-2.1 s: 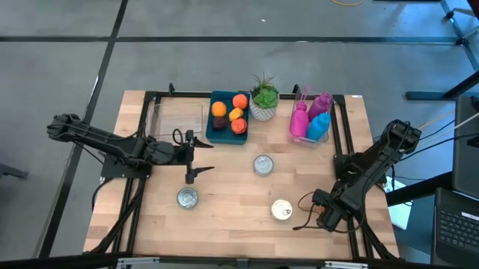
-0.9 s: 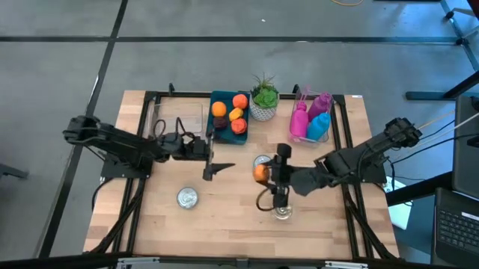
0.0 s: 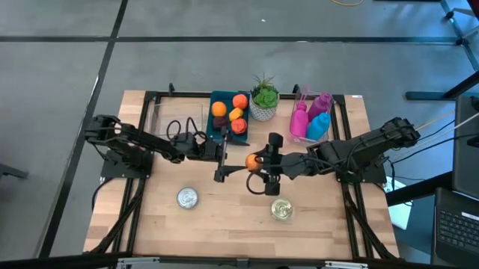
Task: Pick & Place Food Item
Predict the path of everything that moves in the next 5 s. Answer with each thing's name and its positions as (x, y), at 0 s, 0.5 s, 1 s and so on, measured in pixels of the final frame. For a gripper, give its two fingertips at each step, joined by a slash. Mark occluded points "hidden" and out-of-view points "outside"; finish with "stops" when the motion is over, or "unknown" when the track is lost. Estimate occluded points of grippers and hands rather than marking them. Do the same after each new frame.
orange oblong food item: (253, 162) (252, 162) (250, 162) (250, 161) (250, 163) (248, 174) hidden hidden hidden hidden hidden
robot's left gripper: (250, 145)/(247, 165) (255, 148)/(252, 168) (255, 149)/(252, 168) (255, 152)/(252, 167) (255, 150)/(253, 165) (255, 146)/(254, 156) (225, 158)/(224, 165) (198, 144)/(197, 151) (186, 152)/(186, 160) (177, 144)/(180, 156) (176, 142)/(180, 153)
robot's right gripper: (249, 170)/(251, 156) (247, 170)/(248, 155) (246, 171)/(248, 156) (247, 171)/(248, 156) (247, 172)/(249, 154) (251, 165)/(256, 146) (263, 171)/(269, 155) (262, 172)/(267, 156) stops

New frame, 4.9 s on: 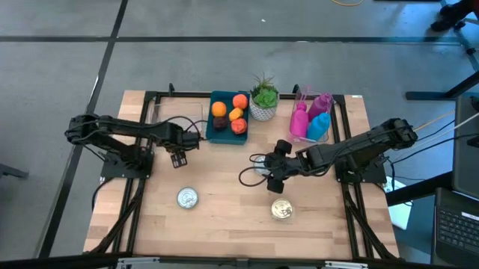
orange oblong food item: hidden hidden hidden (210, 149) (216, 143) (222, 138) (225, 134) stops
robot's left gripper: (175, 141)/(179, 152) (175, 143)/(179, 154) (182, 150)/(184, 157) (219, 129)/(221, 137) (223, 120)/(224, 134) (225, 152)/(222, 167) (201, 189)/(199, 205) (189, 198)/(186, 212) (189, 203)/(186, 217) (185, 199)/(183, 212) (184, 201)/(183, 206)
robot's right gripper: (262, 175)/(267, 158) (262, 175)/(267, 158) (262, 175)/(267, 158) (262, 175)/(267, 158) (264, 179)/(268, 162) (266, 181)/(271, 165) (264, 206)/(268, 190) stops

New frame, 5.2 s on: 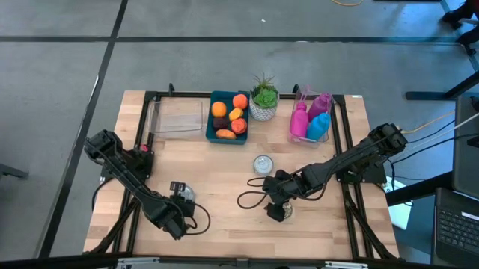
robot's left gripper: (183, 204)/(183, 205) (181, 206)/(181, 206) (182, 194)/(182, 194) (186, 191)/(186, 191) (177, 188)/(178, 197) (180, 181)/(181, 196) (186, 184)/(186, 199) (191, 171)/(192, 187) (190, 168)/(195, 187) (190, 171)/(194, 191) (189, 175)/(190, 196)

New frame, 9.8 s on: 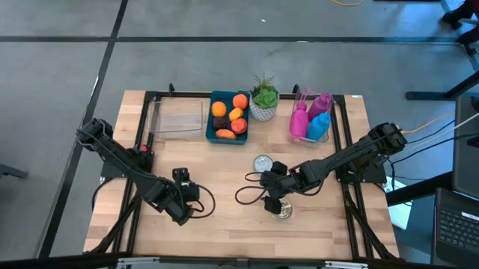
robot's left gripper: (192, 183)/(192, 204) (192, 183)/(192, 204) (193, 182)/(192, 204) (190, 186)/(191, 208) (179, 193)/(184, 213) (178, 191)/(187, 209) (193, 161)/(203, 178) (233, 152)/(238, 170) (246, 160)/(247, 177) (250, 157)/(251, 175) (247, 155)/(250, 172)
robot's right gripper: (261, 199)/(264, 182) (261, 199)/(264, 182) (260, 198)/(264, 181) (259, 196)/(264, 180) (248, 193)/(253, 177) (234, 193)/(237, 178) (259, 174)/(267, 160) (284, 165)/(295, 153) (283, 166)/(291, 152) (269, 167)/(276, 153) (261, 168)/(268, 155)

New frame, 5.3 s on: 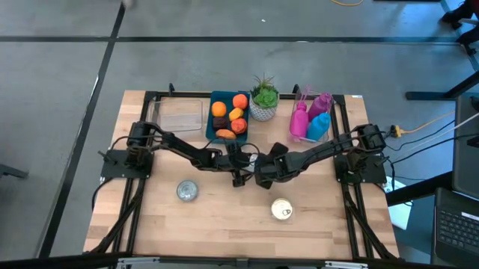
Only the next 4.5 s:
silver can: (257, 163) (257, 161) (257, 158) (254, 158) (251, 154) (251, 152) (254, 161) (255, 167) (251, 171) (247, 171)
robot's left gripper: (248, 155)/(251, 173) (249, 154)/(253, 172) (249, 153)/(253, 171) (247, 148)/(253, 165) (248, 147)/(253, 164) (249, 153)/(253, 170) (250, 166)/(253, 184) (248, 173)/(251, 191) (248, 172)/(251, 191) (238, 165)/(246, 182)
robot's right gripper: (261, 169)/(268, 155) (255, 173)/(261, 158) (269, 163)/(278, 150) (269, 158)/(278, 145) (262, 160)/(271, 147) (258, 154)/(267, 141) (260, 143)/(271, 131) (262, 154)/(271, 143) (258, 165)/(266, 153) (253, 164)/(261, 151)

